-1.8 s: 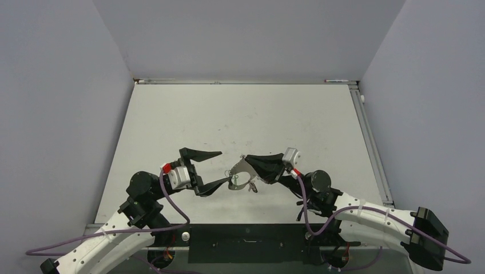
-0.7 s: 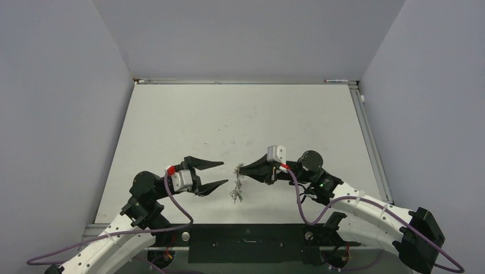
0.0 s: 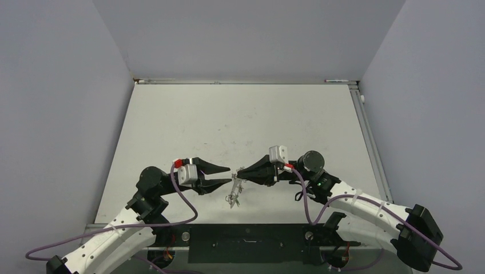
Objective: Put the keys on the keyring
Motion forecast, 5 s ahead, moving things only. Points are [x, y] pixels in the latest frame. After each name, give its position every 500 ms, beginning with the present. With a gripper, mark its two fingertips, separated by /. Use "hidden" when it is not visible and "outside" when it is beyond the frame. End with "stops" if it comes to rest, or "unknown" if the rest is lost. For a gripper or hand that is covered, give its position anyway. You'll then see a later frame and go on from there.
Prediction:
key with green tag: [231, 200] [227, 199] [227, 198] [241, 200] [246, 201] [236, 202] [239, 199] [243, 198] [247, 198] [244, 198] [242, 198]
key with black tag: [237, 198] [235, 195] [236, 196] [247, 192] [239, 193] [242, 196] [234, 194] [230, 195] [236, 196] [232, 194] [230, 193]
robot's right gripper: [237, 175]/[237, 172] [237, 174]/[237, 172] [237, 174]/[237, 171] [237, 174]/[237, 171] [234, 179]/[234, 176] [233, 178]/[233, 174] [236, 176]/[236, 163] [230, 178]/[230, 165] [234, 177]/[234, 166] stops

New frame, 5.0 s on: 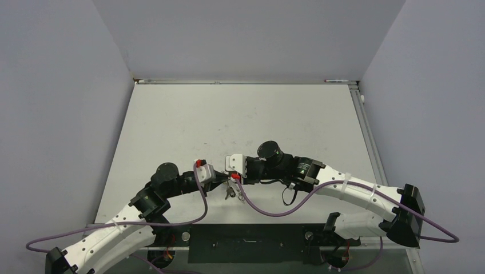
key with green tag: [242, 198] [241, 196] [240, 195] [237, 195] [238, 194] [239, 192] [235, 193] [236, 195] [235, 197] [238, 194] [230, 192]
robot's left gripper: [230, 176]/[230, 177] [229, 175]/[230, 176] [230, 173]/[230, 174] [230, 172]/[230, 174] [229, 170]/[230, 171] [229, 169]/[229, 170] [230, 170]/[230, 172] [230, 172]/[231, 173] [231, 172]/[231, 174] [231, 172]/[231, 174] [225, 160]/[230, 172]

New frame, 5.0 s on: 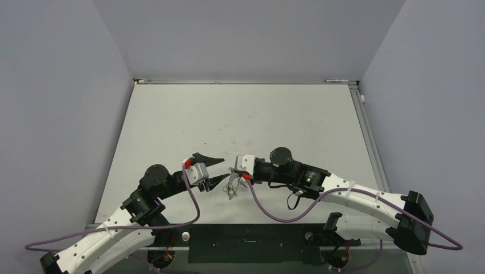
large flat metal keyring: [234, 182] [231, 179] [235, 184] [234, 189] [234, 191] [234, 192] [233, 192] [233, 191] stops
key with green tag: [230, 192] [227, 190] [231, 196] [230, 201] [230, 204] [229, 205] [228, 204] [229, 202] [235, 200] stops
robot's left gripper: [225, 160]/[230, 172] [225, 162]/[228, 169] [227, 166]/[231, 178] [231, 174]/[232, 181] stops
robot's right gripper: [234, 171]/[235, 168] [237, 170]/[237, 168] [238, 173]/[238, 171] [234, 180]/[234, 178] [234, 182]/[234, 179] [234, 182]/[234, 179] [234, 176]/[234, 165] [233, 181]/[233, 171] [233, 179]/[233, 172] stops

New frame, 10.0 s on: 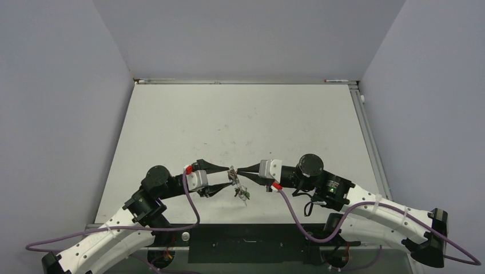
large flat metal keyring: [237, 183] [236, 182] [234, 183] [236, 188] [234, 188] [232, 190] [228, 198] [225, 205] [225, 205] [230, 202] [251, 187]
key with green tag: [244, 195] [243, 195] [240, 195] [242, 199] [240, 201] [237, 203] [220, 210] [206, 216] [206, 216] [211, 216] [235, 216]
key with blue tag: [235, 182] [234, 180] [232, 182] [234, 188] [231, 186] [228, 187] [232, 183] [236, 180] [236, 178] [239, 175] [246, 163]
key with blue tag: [232, 174] [230, 172] [228, 175] [230, 179] [227, 179] [227, 179] [218, 183] [210, 186] [209, 185] [213, 184] [229, 179]
key with black tag: [238, 191] [236, 188] [233, 191] [238, 196] [234, 195] [229, 197] [238, 195] [246, 193] [246, 193] [244, 193] [229, 194]
robot's left gripper: [229, 169]/[232, 181] [230, 170]/[233, 181] [230, 170]/[232, 181] [225, 170]/[227, 180] [228, 172]/[229, 179] [229, 177]/[230, 179] [229, 175]/[229, 177] [224, 162]/[226, 167] [194, 139]/[207, 146] [182, 136]/[198, 141] [182, 137]/[198, 142]
robot's right gripper: [237, 172]/[237, 169] [236, 172]/[236, 169] [233, 172]/[234, 170] [233, 177]/[233, 174] [232, 179]/[232, 177] [232, 181]/[232, 178] [232, 178]/[232, 168] [231, 173]/[233, 162] [225, 196]/[236, 186] [218, 211]/[229, 206] [250, 175]/[260, 173]

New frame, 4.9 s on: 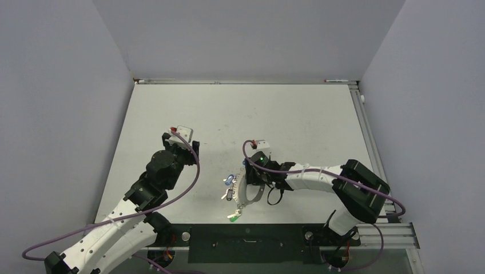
large flat metal keyring: [250, 187] [254, 185] [257, 181] [258, 179] [258, 178] [258, 177] [259, 176] [260, 176] [260, 175] [260, 175] [257, 176]
key with green tag: [234, 216] [244, 212] [251, 209] [251, 209] [251, 208] [251, 206] stops
key with blue tag: [246, 163] hidden [254, 156] [257, 156] [258, 156] stops
key with blue tag: [229, 179] [234, 177] [238, 174] [242, 176] hidden hidden hidden hidden hidden hidden hidden
key with black tag: [228, 195] [235, 191] [239, 190] [239, 192] hidden hidden hidden hidden hidden hidden hidden
robot's left gripper: [182, 137]/[198, 141] [189, 139]/[204, 145] [219, 157]/[231, 171] [232, 181]/[244, 190] [229, 183]/[239, 188] [221, 176]/[231, 181] [223, 176]/[235, 185] [233, 179]/[240, 186] [234, 180]/[241, 185] [234, 180]/[239, 183] [231, 182]/[234, 184]
robot's right gripper: [246, 178]/[257, 175] [240, 174]/[253, 169] [261, 163]/[275, 159] [272, 155]/[287, 153] stops

